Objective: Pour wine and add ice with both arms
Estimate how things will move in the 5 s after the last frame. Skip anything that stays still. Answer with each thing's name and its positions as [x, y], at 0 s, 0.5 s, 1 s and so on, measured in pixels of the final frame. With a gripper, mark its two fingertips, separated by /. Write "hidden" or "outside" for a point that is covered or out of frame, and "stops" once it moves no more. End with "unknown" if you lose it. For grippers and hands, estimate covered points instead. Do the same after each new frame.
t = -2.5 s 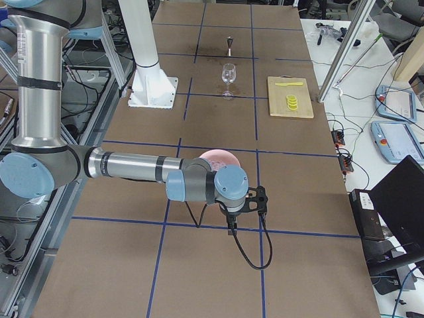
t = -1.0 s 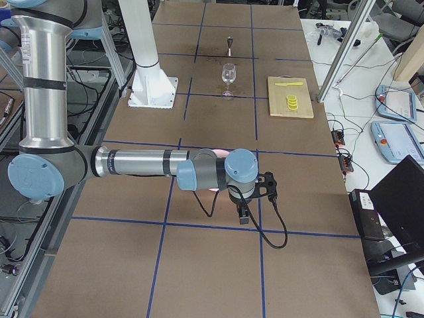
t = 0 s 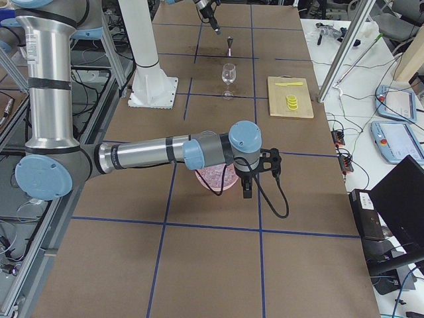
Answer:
steel jigger: [230, 46] [230, 46] [230, 46] [230, 46] [230, 46] [230, 46] [230, 46] [230, 46] [232, 42] [236, 34] [239, 30]
robot's left gripper: [218, 31]/[218, 35] [217, 35]/[217, 41] [222, 42]/[223, 48] [226, 44]/[227, 50] [228, 46]/[229, 51] [228, 47]/[229, 51] [229, 47]/[230, 51] [230, 47]/[230, 49] [233, 43]/[233, 44] [236, 35]/[236, 36] [243, 30]/[243, 32]
robot's right gripper: [246, 170]/[247, 193] [247, 144]/[247, 165] [244, 135]/[243, 155] stops

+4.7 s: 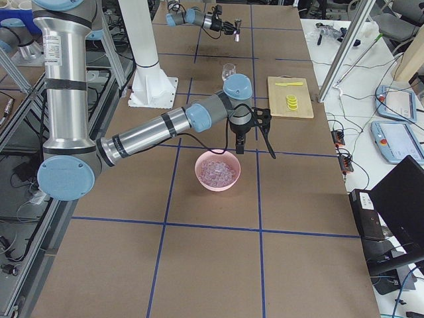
steel jigger: [237, 30] [240, 30] [243, 29] [241, 33] [239, 37] [234, 44] [229, 52] stops
robot's left gripper: [238, 32]/[238, 34] [244, 30]/[244, 32] [245, 31]/[244, 33] [244, 33]/[244, 35] [240, 39]/[240, 41] [235, 47]/[234, 50] [232, 54]/[231, 57] [232, 54]/[231, 58] [233, 51]/[232, 55] stops
robot's right gripper: [243, 133]/[241, 152] [243, 133]/[242, 152] [242, 137]/[241, 155] [233, 142]/[232, 160] [222, 149]/[221, 165] [219, 149]/[218, 166] [219, 149]/[218, 166] [219, 148]/[218, 165] stops

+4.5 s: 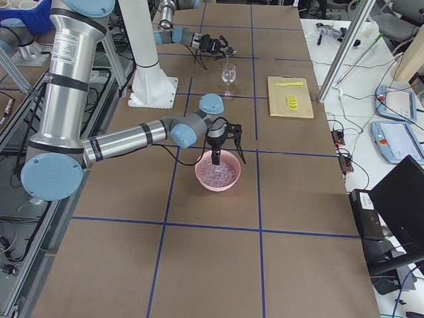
steel jigger: [227, 52] [227, 50] [227, 49] [227, 47] [227, 48] [227, 46] [228, 43] [229, 40] [231, 37] stops
robot's left gripper: [233, 52]/[232, 56] [234, 49]/[233, 53] [234, 48]/[233, 52] [233, 49]/[232, 53] [232, 50]/[231, 53] [233, 48]/[232, 52] [234, 43]/[233, 47] [235, 40]/[234, 43] [236, 36]/[236, 40] stops
robot's right gripper: [219, 147]/[217, 164] [219, 145]/[217, 162] [219, 145]/[217, 162] [219, 145]/[217, 162] [219, 145]/[217, 162] [219, 145]/[217, 161] [219, 147]/[218, 163] [219, 152]/[219, 167] [219, 158]/[220, 173] [218, 160]/[218, 174] [217, 166]/[217, 173]

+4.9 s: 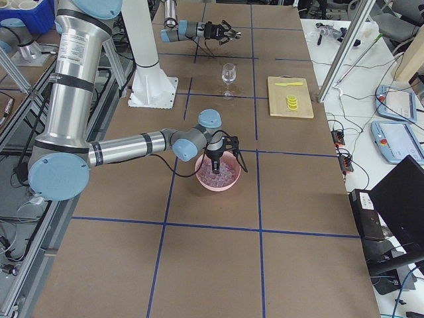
steel jigger: [232, 34] [231, 36] [231, 37] [230, 38] [230, 39] [229, 39] [230, 41] [230, 42] [229, 44] stops
clear ice cube: [217, 173] [220, 169] [223, 164] [225, 161] [225, 159] [226, 154] [226, 141] [228, 129] [230, 119] [232, 109] [233, 101]
robot's left gripper: [237, 34]/[236, 38] [237, 34]/[236, 38] [235, 36]/[234, 39] [233, 41]/[232, 44] [231, 41]/[230, 43] [230, 41]/[230, 42] [230, 42]/[230, 43] [230, 44]/[230, 45] [229, 45]/[229, 47] stops
robot's right gripper: [217, 166]/[217, 173] [218, 167]/[218, 171] [222, 161]/[222, 165] [224, 158]/[225, 162] [225, 156]/[225, 160] [225, 153]/[225, 157] [225, 140]/[226, 144] [226, 127]/[227, 132] [230, 114]/[230, 119] [231, 107]/[232, 111] [233, 96]/[234, 100]

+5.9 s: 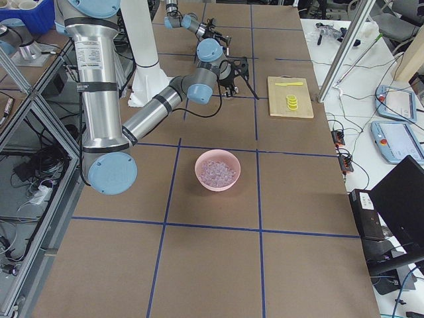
clear ice cube: [235, 93] [236, 81] [237, 69] [235, 60] [231, 62] [228, 63] [228, 68] [228, 73] [229, 78] stops
robot's left gripper: [225, 43]/[224, 50] [220, 43]/[218, 50] [210, 39]/[207, 46] [207, 37]/[204, 44] [208, 34]/[206, 40] [210, 31]/[207, 37] [210, 31]/[208, 37] [211, 30]/[208, 37] [218, 23]/[214, 30] [230, 14]/[226, 21] [245, 2]/[241, 10]
robot's right gripper: [234, 89]/[234, 93] [235, 82]/[235, 86] [238, 67]/[238, 71] [234, 58]/[234, 62] [228, 58]/[229, 62] [226, 61]/[226, 64] [226, 61]/[226, 65] [227, 55]/[228, 69] [232, 61]/[233, 74] [244, 82]/[248, 94] [254, 114]/[263, 126]

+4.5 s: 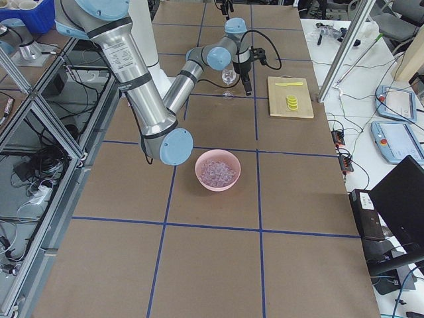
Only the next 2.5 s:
robot's left gripper: [231, 13]/[227, 21] [246, 1]/[242, 9] outside outside outside outside
robot's right gripper: [244, 84]/[249, 96] [255, 116]/[264, 128] [256, 147]/[265, 163] [249, 172]/[256, 193] [238, 199]/[244, 223] [235, 205]/[238, 229]

